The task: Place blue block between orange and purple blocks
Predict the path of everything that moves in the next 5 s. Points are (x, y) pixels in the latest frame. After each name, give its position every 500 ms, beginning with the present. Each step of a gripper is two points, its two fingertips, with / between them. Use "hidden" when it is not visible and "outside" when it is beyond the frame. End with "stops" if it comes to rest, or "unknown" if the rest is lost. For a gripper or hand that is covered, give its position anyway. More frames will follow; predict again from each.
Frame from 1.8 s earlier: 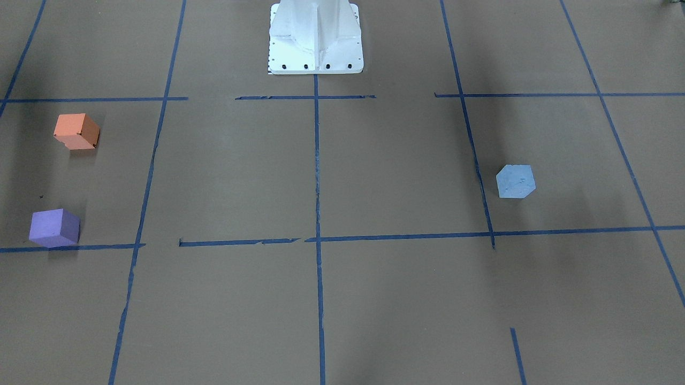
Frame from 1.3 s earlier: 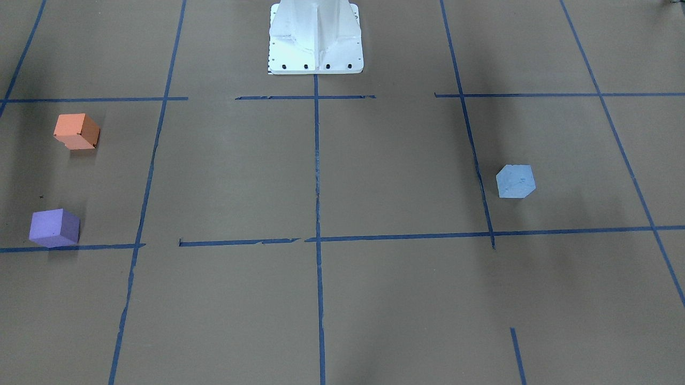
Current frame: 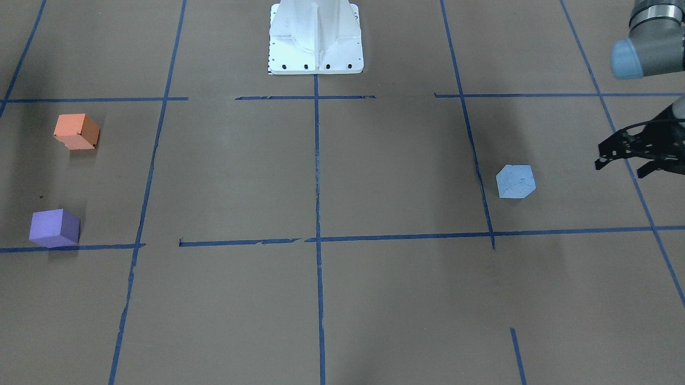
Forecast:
light blue block: (516, 181) (516, 181) (509, 184) (501, 187) (431, 182) (353, 176) (325, 172) stops
robot's left gripper: (584, 178)/(549, 173) (536, 179)/(501, 177) (527, 182)/(493, 181) (511, 188)/(486, 187) (442, 191)/(419, 191) (343, 177)/(320, 178) (333, 174)/(302, 176) (398, 182)/(357, 184) (543, 188)/(500, 182) outside/(654, 156) outside
robot's right gripper: outside outside outside outside outside outside outside outside outside (59, 163)/(7, 173) (222, 163)/(177, 167)

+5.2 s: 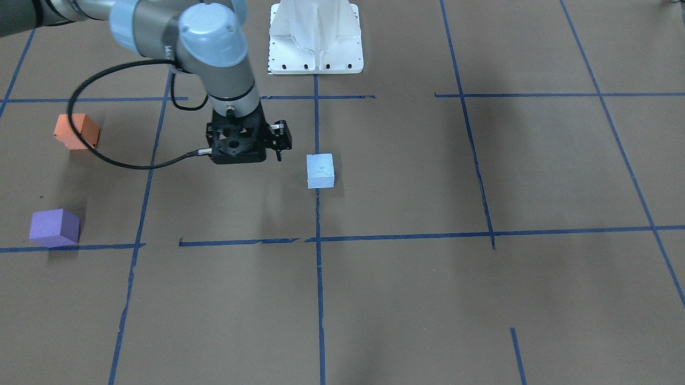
light blue block: (320, 171) (320, 171) (320, 171) (320, 171) (314, 173) (244, 185) (183, 189) (140, 180) (98, 171) (77, 167) (77, 167)
robot's right gripper: (274, 162)/(231, 164) (332, 173)/(292, 173) (336, 172)/(298, 172) (336, 176)/(299, 176) (330, 180)/(303, 181) (287, 193)/(262, 194) (172, 191)/(144, 194) (96, 174)/(68, 176) (79, 167)/(52, 169) (63, 164)/(19, 168) outside

